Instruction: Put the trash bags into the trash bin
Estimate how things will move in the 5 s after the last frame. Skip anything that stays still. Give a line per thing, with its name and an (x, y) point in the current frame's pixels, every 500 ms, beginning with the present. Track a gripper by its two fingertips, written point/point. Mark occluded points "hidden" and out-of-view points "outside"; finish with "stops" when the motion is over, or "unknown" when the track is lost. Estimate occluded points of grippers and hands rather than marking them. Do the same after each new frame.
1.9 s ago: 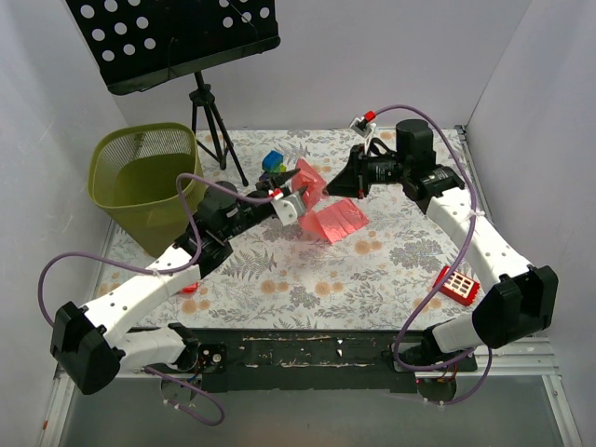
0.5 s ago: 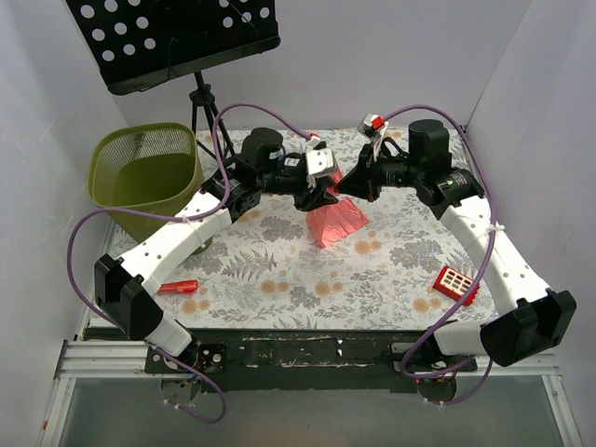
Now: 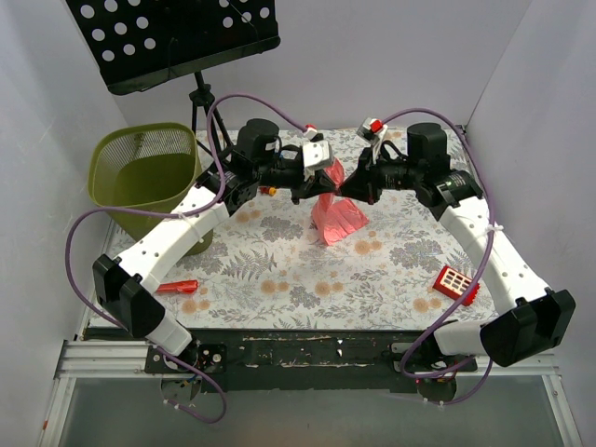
red plastic trash bag: (334, 209) (334, 211) (332, 211) (331, 211) (331, 211) (331, 211) (331, 212) (333, 206) (340, 196) (343, 197) (343, 201)
robot's left gripper: (337, 188)/(337, 190) (327, 194)/(327, 196) (327, 191)/(328, 193) (325, 193)/(325, 195) (324, 191)/(325, 193) (323, 191)/(324, 193) (324, 191)/(324, 194) (318, 194)/(319, 196) (305, 169)/(315, 183) (345, 160)/(348, 163) (351, 170)/(352, 171)
robot's right gripper: (335, 190)/(335, 190) (350, 179)/(350, 179) (341, 182)/(345, 178) (333, 185)/(337, 181) (334, 182)/(338, 178) (328, 190)/(331, 186) (322, 191)/(326, 188) (320, 190)/(320, 190) (354, 174)/(354, 174) (355, 177)/(355, 177) (355, 180)/(355, 180)

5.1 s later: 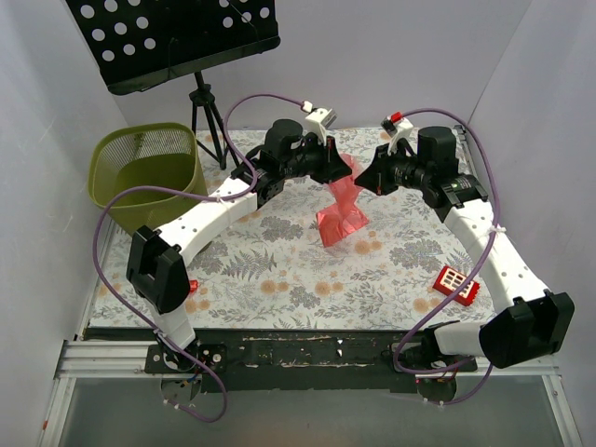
red plastic trash bag: (343, 201) (346, 195) (348, 198) (348, 200) (349, 200) (349, 203) (349, 206) (349, 209) (348, 209) (350, 215) (354, 223)
robot's left gripper: (350, 170)/(352, 170) (329, 166)/(330, 167) (354, 165)/(358, 168) (358, 174)/(363, 175) (364, 175)/(367, 176) (355, 175)/(356, 175) (354, 170)/(358, 173) (367, 177)/(371, 179) (370, 181)/(372, 182) (358, 179)/(359, 180) (353, 185)/(354, 186)
robot's right gripper: (356, 180)/(356, 180) (367, 175)/(367, 175) (368, 175)/(368, 175) (368, 175)/(368, 175) (367, 176)/(367, 176) (378, 179)/(378, 179) (377, 180)/(377, 180) (373, 186)/(373, 186) (371, 188)/(371, 188) (381, 185)/(381, 185) (365, 188)/(374, 186)

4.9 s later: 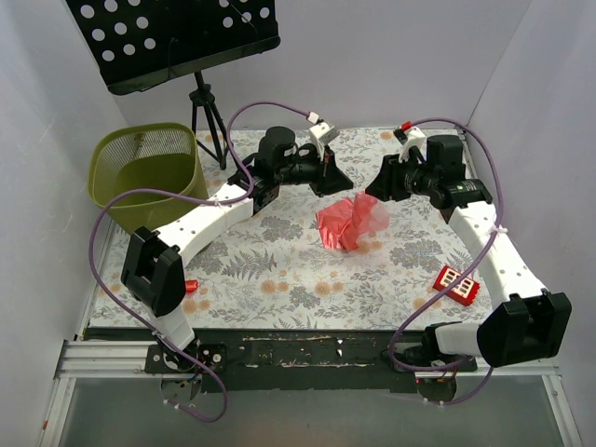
red plastic trash bag: (351, 221) (360, 228) (362, 229) (361, 222) (350, 199) (335, 215) (335, 217) (332, 210) (348, 201) (365, 199) (363, 205)
robot's left gripper: (353, 184)/(354, 185) (344, 193)/(350, 200) (379, 212)/(389, 226) (381, 224)/(381, 225) (355, 185)/(355, 187) (344, 199)/(344, 201) (346, 197)/(345, 200) (347, 194)/(347, 197) (314, 148)/(331, 166) (364, 148)/(376, 161) (379, 161)/(385, 177)
robot's right gripper: (367, 189)/(376, 187) (397, 192)/(407, 190) (427, 204)/(441, 204) (425, 218)/(439, 217) (396, 203)/(405, 195) (367, 211)/(370, 194) (359, 206)/(362, 191) (352, 204)/(352, 204) (402, 160)/(402, 160) (392, 172)/(392, 172) (382, 178)/(382, 178)

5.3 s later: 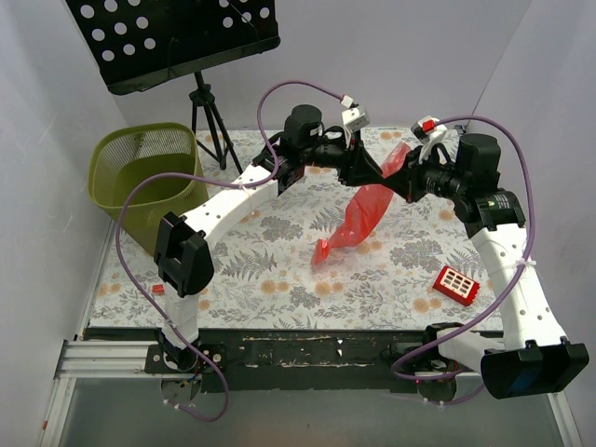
red plastic trash bag: (365, 207) (365, 209) (365, 211) (363, 207) (362, 203) (369, 218) (366, 219) (364, 219) (361, 217) (357, 215) (353, 216)
robot's left gripper: (381, 172)/(384, 179) (374, 171)/(377, 179) (375, 181)/(375, 188) (370, 182)/(370, 183) (343, 188)/(344, 189) (372, 164)/(379, 179) (376, 163)/(381, 182) (378, 164)/(379, 185) (375, 181)/(375, 183) (344, 185)/(345, 187) (342, 191)/(343, 193)
robot's right gripper: (382, 181)/(382, 181) (377, 191)/(377, 191) (377, 192)/(377, 192) (386, 186)/(386, 186) (404, 176)/(404, 176) (394, 181)/(394, 181) (383, 189)/(383, 189) (380, 195)/(380, 195) (380, 199)/(380, 199) (395, 195)/(395, 195) (368, 203)/(382, 193)

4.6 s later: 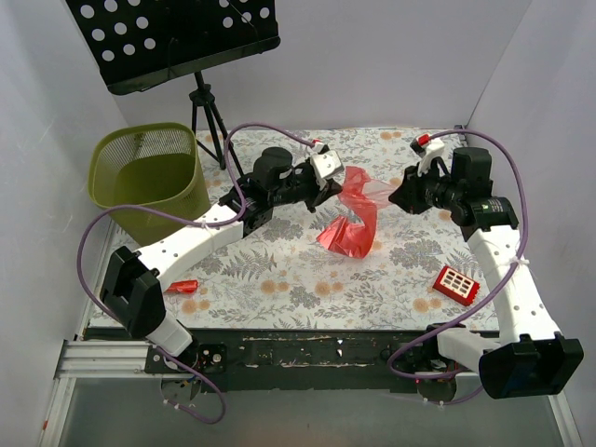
red plastic trash bag: (356, 213) (352, 217) (352, 214) (356, 213) (359, 214) (363, 214) (362, 215) (362, 208) (362, 197) (360, 195) (359, 193)
robot's left gripper: (342, 188)/(343, 190) (343, 191)/(344, 193) (334, 189)/(336, 191) (326, 188)/(334, 199) (355, 168)/(368, 197) (364, 172)/(379, 195) (372, 165)/(385, 190) (344, 162)/(365, 181) (334, 148)/(345, 159) (344, 166)/(346, 169) (337, 162)/(340, 168)
robot's right gripper: (389, 197)/(391, 195) (364, 202)/(378, 192) (376, 192)/(376, 192) (386, 187)/(386, 187) (386, 189)/(386, 189) (386, 195)/(386, 195) (387, 198)/(387, 198) (398, 193)/(398, 193) (410, 189)/(410, 189) (376, 186)/(391, 177) (377, 183)/(377, 183)

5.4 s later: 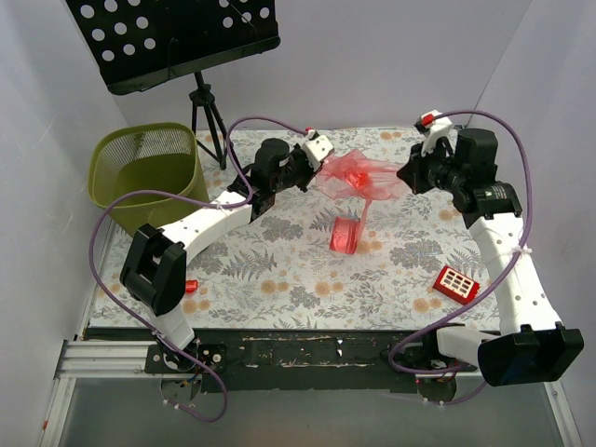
red plastic trash bag: (358, 191) (359, 184) (348, 189) (341, 196) (345, 194) (349, 191) (357, 188) (363, 178) (369, 168) (377, 176) (383, 188)
robot's left gripper: (322, 166)/(323, 168) (316, 160)/(317, 161) (324, 142)/(326, 143) (325, 138)/(327, 139) (324, 134)/(326, 136) (324, 136)/(326, 137) (310, 155)/(333, 169) (321, 162)/(323, 163) (290, 129)/(315, 140) (309, 174)/(333, 174) (355, 215)/(371, 204)
robot's right gripper: (398, 172)/(398, 172) (430, 166)/(430, 166) (372, 179)/(389, 163) (346, 195)/(361, 175) (346, 185)/(359, 176) (349, 177)/(349, 177) (357, 158)/(357, 158) (390, 149)/(390, 149) (421, 151)/(421, 151) (417, 152)/(417, 152) (418, 155)/(418, 155)

